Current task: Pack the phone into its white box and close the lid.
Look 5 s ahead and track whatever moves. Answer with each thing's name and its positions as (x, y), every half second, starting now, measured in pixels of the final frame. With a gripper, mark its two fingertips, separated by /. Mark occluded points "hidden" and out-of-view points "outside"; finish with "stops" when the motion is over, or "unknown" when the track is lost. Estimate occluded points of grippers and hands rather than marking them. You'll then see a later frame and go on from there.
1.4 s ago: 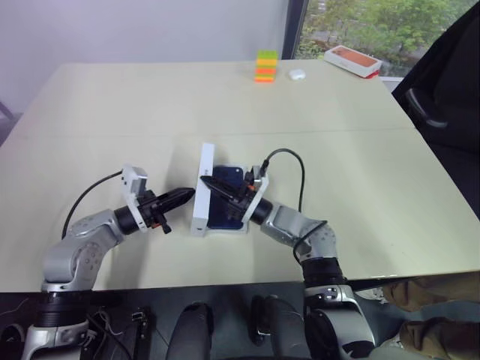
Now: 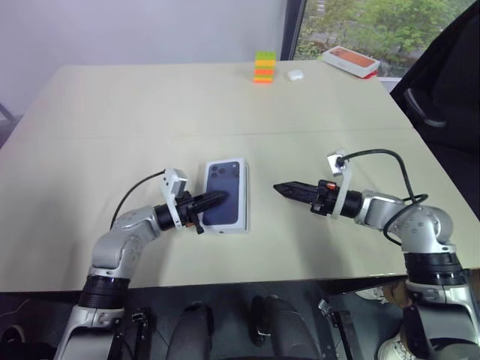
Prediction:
left gripper: (227, 193)/(228, 195) (210, 179)/(210, 181) (206, 178)/(206, 181) (203, 178)/(204, 181) (202, 187)/(202, 189) (202, 198)/(202, 200) (208, 197)/(208, 199) (209, 198)/(209, 200) (210, 189)/(211, 192) (212, 168)/(213, 171) (220, 192)/(220, 194)
right gripper: (275, 185)/(273, 187) (274, 185)/(271, 189) (249, 185)/(247, 188) (235, 187)/(235, 189) (248, 188)/(247, 190) (258, 189)/(258, 191) (251, 192)/(251, 194) (253, 195)/(253, 196) (256, 191)/(255, 193) (259, 180)/(259, 182) (255, 204)/(255, 206)

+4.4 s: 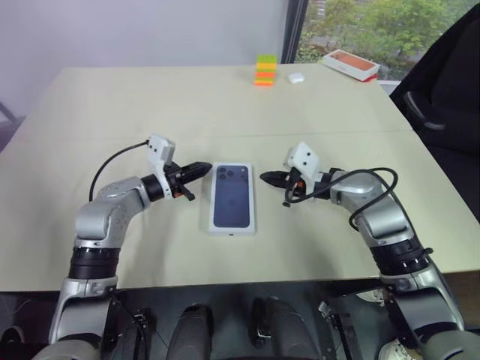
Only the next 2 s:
left gripper: (211, 164)/(211, 166) (218, 187)/(219, 190) (226, 211)/(226, 213) (186, 191)/(195, 202) (150, 173)/(167, 193)
right gripper: (260, 175)/(259, 177) (256, 199)/(255, 201) (252, 223)/(251, 225) (282, 192)/(277, 207) (310, 165)/(301, 193)

